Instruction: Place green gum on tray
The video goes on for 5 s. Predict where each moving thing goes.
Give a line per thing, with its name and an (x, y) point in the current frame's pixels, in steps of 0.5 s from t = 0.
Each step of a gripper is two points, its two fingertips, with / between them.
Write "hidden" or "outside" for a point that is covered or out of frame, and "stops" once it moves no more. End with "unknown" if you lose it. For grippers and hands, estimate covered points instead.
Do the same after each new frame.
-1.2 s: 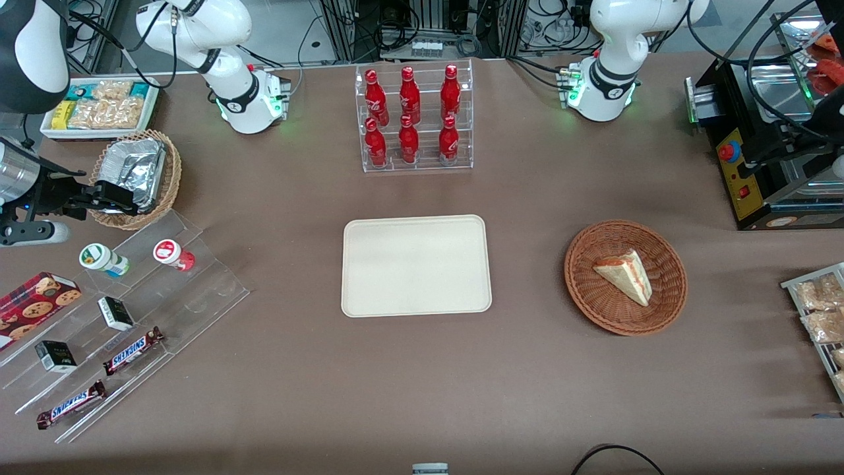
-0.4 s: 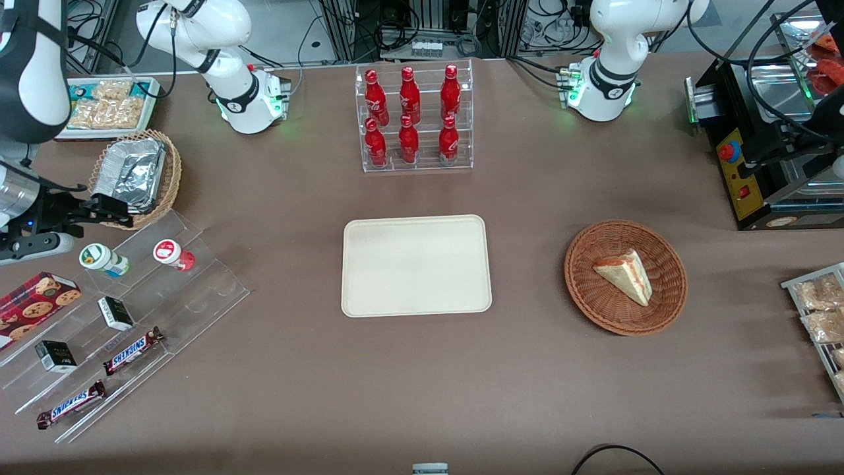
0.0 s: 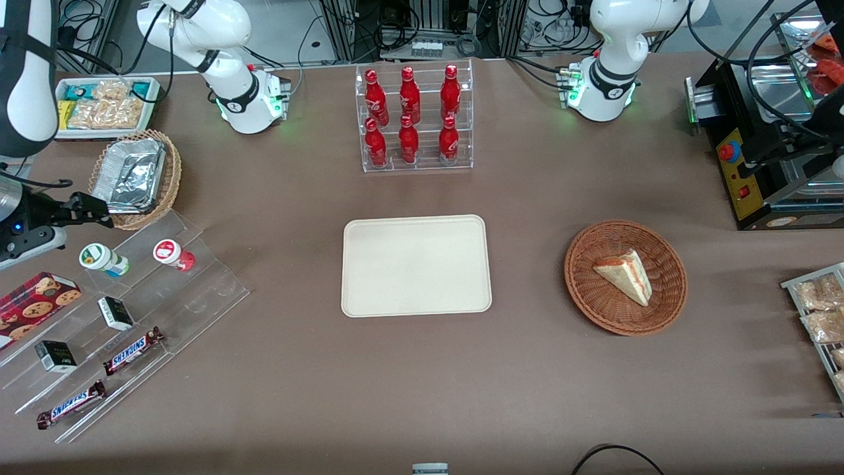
green and white gum bottle: (103, 259) (103, 259) (103, 259) (103, 259) (103, 259) (102, 258) (155, 253) (221, 248) (278, 244) hidden hidden
gripper: (66, 245)/(110, 225) (50, 257)/(89, 229) (59, 267)/(96, 238) (70, 270)/(105, 242) (86, 269)/(113, 247) (89, 266)/(109, 249) (115, 259)/(137, 242) (192, 254)/(215, 241) (274, 243)/(299, 235) (351, 252)/(375, 251) (387, 267)/(409, 268)

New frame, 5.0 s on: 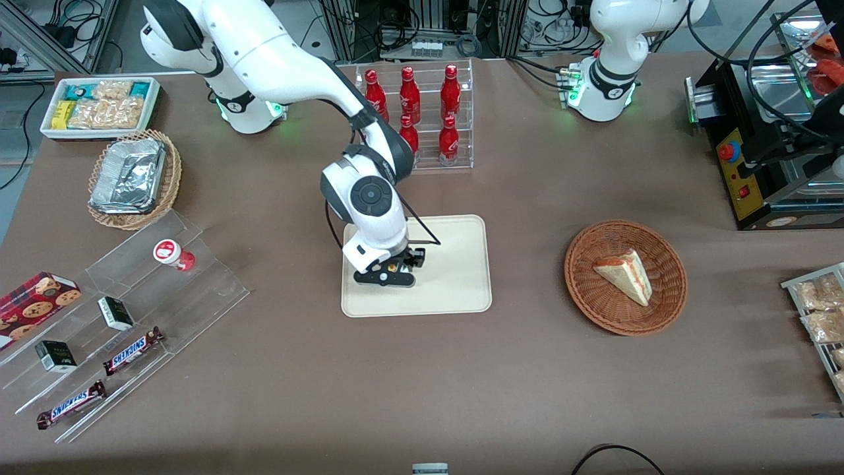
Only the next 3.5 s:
gripper: (389, 267)/(410, 268) (392, 270)/(413, 271) (387, 270)/(420, 272) (384, 275)/(420, 275) (346, 277)/(384, 273) (294, 283)/(333, 273) (231, 281)/(272, 271) (171, 257)/(213, 250)

